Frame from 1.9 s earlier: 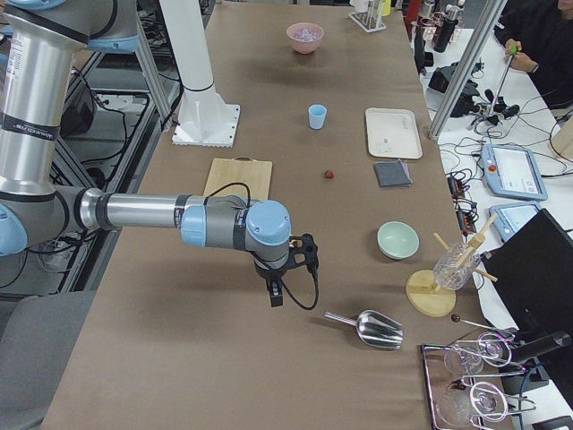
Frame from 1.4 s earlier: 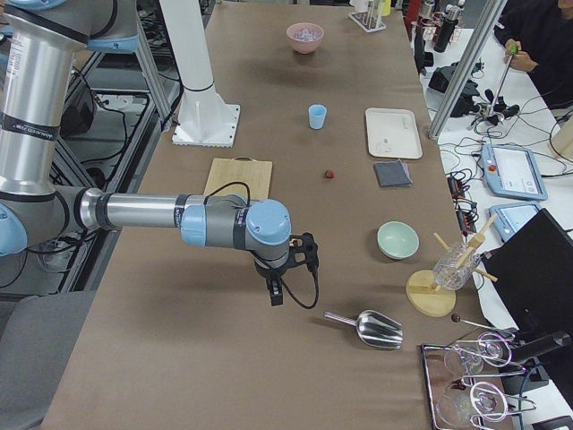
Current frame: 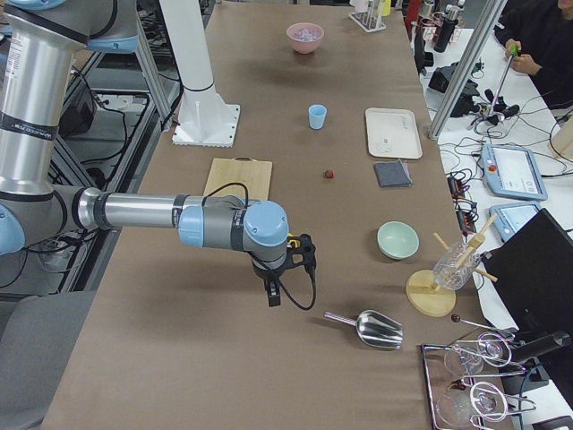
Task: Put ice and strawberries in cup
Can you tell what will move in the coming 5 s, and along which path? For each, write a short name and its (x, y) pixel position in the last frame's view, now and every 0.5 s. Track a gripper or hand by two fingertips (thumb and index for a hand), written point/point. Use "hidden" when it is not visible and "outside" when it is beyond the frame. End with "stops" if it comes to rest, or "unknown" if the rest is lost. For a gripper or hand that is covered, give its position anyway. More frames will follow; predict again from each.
robot's left gripper: outside outside outside/(314, 1) (309, 10)/(312, 16) (305, 20)/(308, 27) (301, 25)/(304, 32) (296, 31)/(299, 38) (295, 34)/(297, 42) (293, 36)/(295, 43) stops

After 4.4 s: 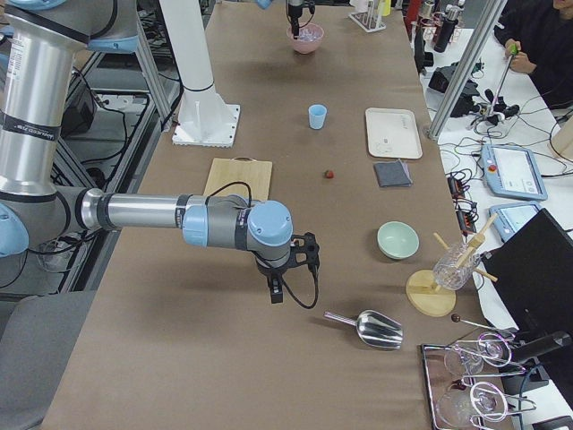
clear ice cube: hidden hidden hidden hidden hidden hidden hidden (303, 30) (311, 42) (317, 60) (323, 79)
robot's left gripper: (293, 36)/(294, 44) (293, 38)/(294, 45) (293, 39)/(294, 46) (292, 40)/(293, 47) (292, 41)/(293, 47) (292, 42)/(293, 47) (292, 40)/(292, 44) (302, 31)/(301, 35) (323, 31)/(323, 34) (329, 49)/(329, 54) (326, 79)/(326, 84)

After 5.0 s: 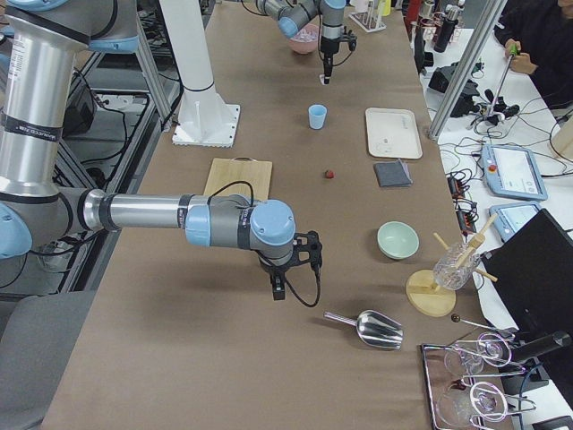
clear ice cube: (323, 80) (322, 94) (321, 107) hidden hidden hidden hidden hidden hidden hidden hidden
robot's left gripper: (326, 80)/(326, 85) (324, 101)/(324, 107) (322, 103)/(322, 110) (323, 89)/(322, 99) (325, 60)/(323, 70) (322, 38)/(317, 48) (314, 23)/(313, 32) (310, 19)/(317, 26) (307, 21)/(315, 27) (307, 24)/(315, 28) (304, 28)/(313, 31)

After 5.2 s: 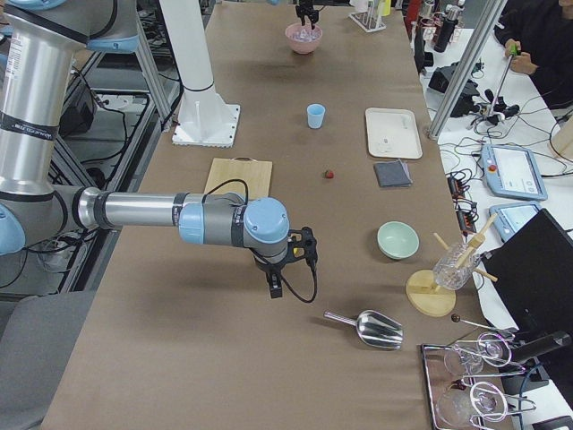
clear ice cube: (304, 32) (304, 32) (304, 32) (303, 32) (305, 36) (311, 47) (317, 57) (315, 81) (313, 100) (316, 105) hidden
robot's left gripper: (303, 28)/(312, 32) (299, 32)/(308, 35) (299, 33)/(307, 36) (301, 34)/(304, 35) (299, 33)/(302, 34) (299, 37)/(302, 38) (315, 56)/(317, 57) (315, 85)/(317, 86) (312, 102)/(314, 103) (314, 104)/(317, 107) (317, 92)/(323, 99)
robot's right gripper: (271, 259)/(276, 290) (269, 256)/(273, 288) (268, 255)/(272, 287) (267, 255)/(271, 287) (266, 257)/(269, 289) (264, 258)/(267, 290) (270, 253)/(274, 286) (282, 242)/(287, 274) (301, 222)/(307, 251) (315, 196)/(322, 222) (323, 171)/(328, 193)

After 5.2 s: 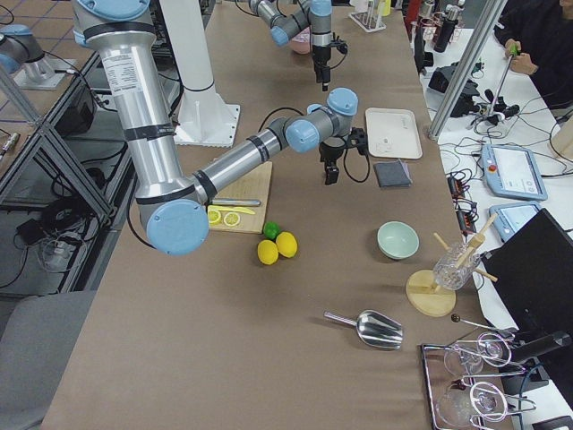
red strawberry: hidden hidden (329, 174) (329, 174) (329, 175) (330, 165) (327, 148) (322, 129) (316, 110) hidden hidden
robot's left gripper: (319, 86)/(325, 94) (326, 71)/(329, 79) (325, 65)/(328, 73) (325, 64)/(328, 72) (325, 64)/(328, 72) (326, 62)/(330, 70) (336, 47)/(336, 56) (341, 39)/(340, 49) (341, 38)/(340, 49) (341, 38)/(340, 49) (345, 29)/(344, 40)
robot's right gripper: (323, 164)/(328, 185) (322, 159)/(325, 177) (327, 163)/(329, 179) (329, 166)/(331, 180) (328, 171)/(329, 181) (329, 166)/(330, 172) (325, 138)/(325, 144) (313, 105)/(312, 111) (314, 100)/(313, 106) (317, 102)/(315, 109) (324, 99)/(322, 114)

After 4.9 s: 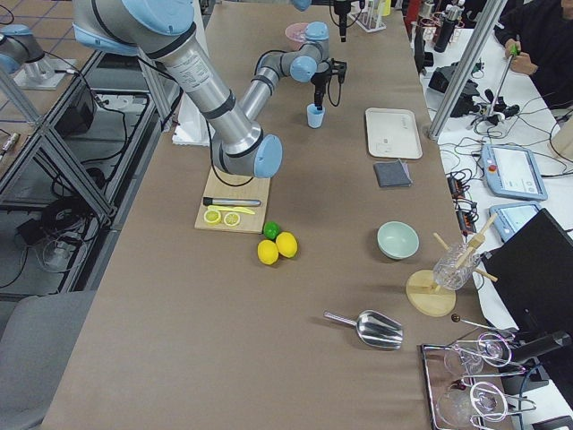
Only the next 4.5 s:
hand on the left: (519, 47)/(512, 50) (519, 47)/(512, 50) (519, 47)/(512, 50) (519, 47)/(512, 50) (519, 47)/(512, 50) (520, 47)/(513, 50) (522, 46)/(514, 49) (516, 40)/(509, 44) (509, 32)/(502, 37) (501, 25)/(495, 30)
hand on the right: (516, 55)/(510, 58) (517, 57)/(512, 59) (517, 58)/(513, 60) (517, 58)/(513, 60) (517, 58)/(513, 60) (523, 60)/(518, 63) (531, 63)/(526, 69) (530, 66)/(525, 71) (526, 68)/(521, 73) (521, 71)/(517, 75)
robot's left gripper: (343, 33)/(343, 44) (351, 4)/(348, 15) outside outside outside outside stops
robot's right gripper: (323, 96)/(320, 111) (335, 132)/(338, 151) (336, 207)/(345, 232) (311, 267)/(321, 300) (298, 284)/(308, 318) (306, 281)/(317, 313) (309, 278)/(321, 310) stops

